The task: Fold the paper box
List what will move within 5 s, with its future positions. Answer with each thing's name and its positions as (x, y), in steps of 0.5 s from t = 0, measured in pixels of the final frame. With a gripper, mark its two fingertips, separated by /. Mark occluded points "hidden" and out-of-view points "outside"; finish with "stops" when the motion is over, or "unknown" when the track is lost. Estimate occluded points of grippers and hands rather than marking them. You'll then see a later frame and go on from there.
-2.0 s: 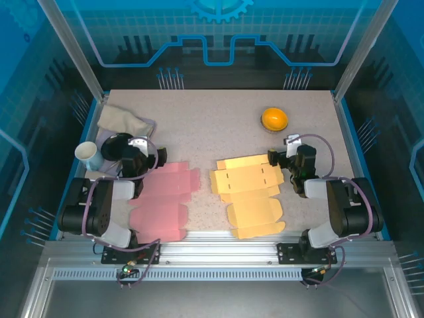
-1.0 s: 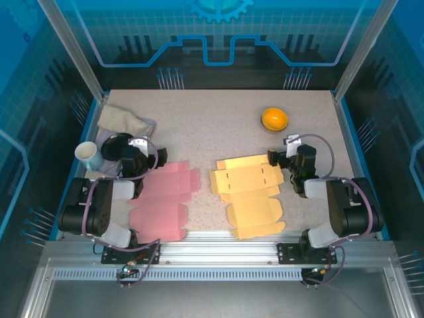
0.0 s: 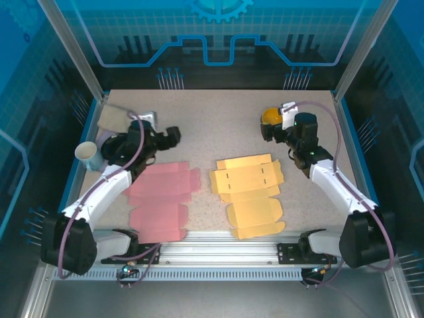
yellow paper box blank: (250, 194) (250, 194) (249, 194) (246, 156) (221, 141) (215, 150) (214, 156) (215, 158) (215, 160) (217, 156) (216, 160)
robot's left gripper: (154, 135)/(175, 130) (200, 177)/(214, 177) (213, 181)/(215, 181) (215, 144)/(216, 144) (197, 130)/(197, 130) (187, 141)/(187, 141) (186, 142)/(186, 142) (185, 145)/(185, 145) (185, 145)/(185, 145) (179, 141)/(189, 149) (183, 121)/(194, 133)
robot's right gripper: (266, 124)/(290, 117) (263, 125)/(287, 117) (260, 129)/(281, 120) (255, 114)/(270, 103) (246, 113)/(251, 99) (242, 125)/(243, 112) (239, 136)/(238, 126) (242, 136)/(241, 128) (242, 135)/(241, 133) stops

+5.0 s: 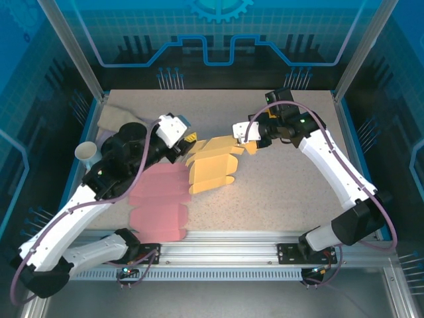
robot's left gripper: (183, 121)/(195, 133) (201, 129)/(210, 142) (212, 135)/(219, 147) (217, 143)/(217, 143) (201, 137)/(208, 147) (167, 145)/(180, 153) (180, 155)/(190, 164) (183, 153)/(192, 163) (191, 153)/(197, 161) (195, 157)/(195, 157) (185, 154)/(193, 164)
robot's right gripper: (242, 134)/(242, 134) (243, 134)/(243, 134) (243, 138)/(243, 138) (243, 139)/(243, 139) (243, 140)/(242, 139) (245, 134)/(244, 134) (247, 135)/(247, 135) (246, 136)/(246, 136) (246, 136)/(246, 136) (246, 136)/(246, 136) (249, 128)/(249, 128)

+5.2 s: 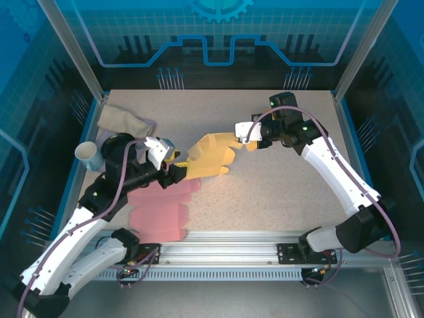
yellow paper box blank: (215, 154) (229, 180) (229, 183) (231, 184) (233, 184) (232, 178) stops
robot's left gripper: (180, 153)/(189, 163) (178, 152)/(188, 156) (185, 164)/(194, 167) (193, 171)/(201, 173) (198, 175)/(205, 178) (201, 177)/(208, 181) (191, 168)/(200, 171) (196, 163)/(204, 167) (201, 164)/(208, 168) (202, 164)/(208, 168) (195, 161)/(201, 165)
robot's right gripper: (244, 132)/(244, 132) (238, 145)/(238, 145) (236, 148)/(236, 148) (238, 154)/(238, 154) (240, 154)/(240, 154) (241, 144)/(241, 144) stops

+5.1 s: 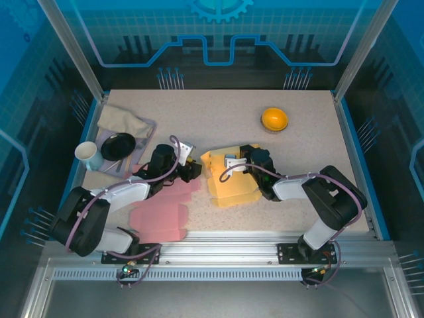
yellow paper box blank: (232, 174) (232, 174) (233, 175) (233, 175) (234, 174) (229, 175) (225, 176) (222, 176) stops
robot's left gripper: (195, 162)/(202, 166) (198, 164)/(204, 167) (208, 165)/(212, 167) (211, 164)/(217, 167) (210, 161)/(217, 164) (207, 160)/(212, 161) (205, 158)/(207, 158) (204, 157)/(206, 158) (203, 158)/(205, 158) (204, 159)/(206, 159) (199, 162)/(206, 165)
robot's right gripper: (242, 147)/(242, 147) (242, 147)/(242, 147) (242, 147)/(242, 147) (242, 147)/(242, 147) (243, 147)/(243, 147) (241, 148)/(241, 148) (241, 154)/(242, 146) (236, 152)/(240, 140) (235, 143)/(242, 134) (230, 155)/(238, 149) (230, 155)/(238, 149)

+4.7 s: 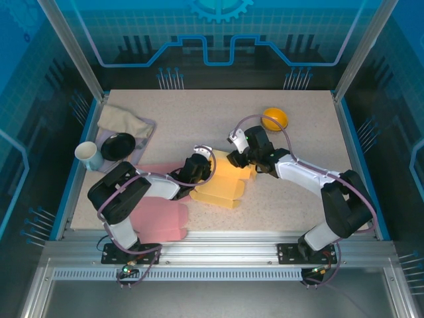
robot's left gripper: (203, 159)/(206, 160) (196, 163)/(204, 167) (192, 167)/(201, 170) (202, 161)/(206, 162) (199, 161)/(202, 161) (197, 157)/(203, 159) (200, 154)/(201, 155) (199, 155)/(200, 155) stops
robot's right gripper: (230, 155)/(238, 149) (230, 155)/(238, 149) (230, 155)/(238, 149) (230, 155)/(237, 149) (228, 155)/(236, 149) (228, 154)/(235, 149) (228, 154)/(236, 148) (231, 142)/(241, 137) (236, 144)/(246, 144) (231, 149)/(244, 151) (225, 146)/(237, 149)

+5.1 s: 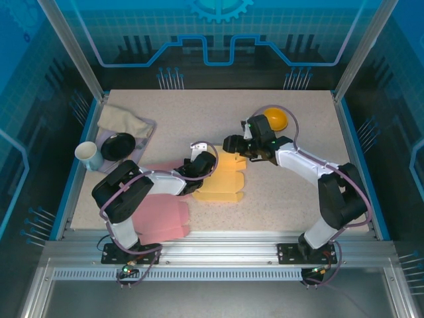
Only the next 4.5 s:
robot's right gripper: (225, 146)/(237, 150) (233, 148)/(245, 148) (237, 160)/(238, 159) (252, 157)/(253, 157) (248, 161)/(249, 161) (241, 161)/(242, 161) (229, 164)/(231, 163) (242, 154)/(245, 153) (251, 143)/(255, 132) (252, 155)/(254, 145)

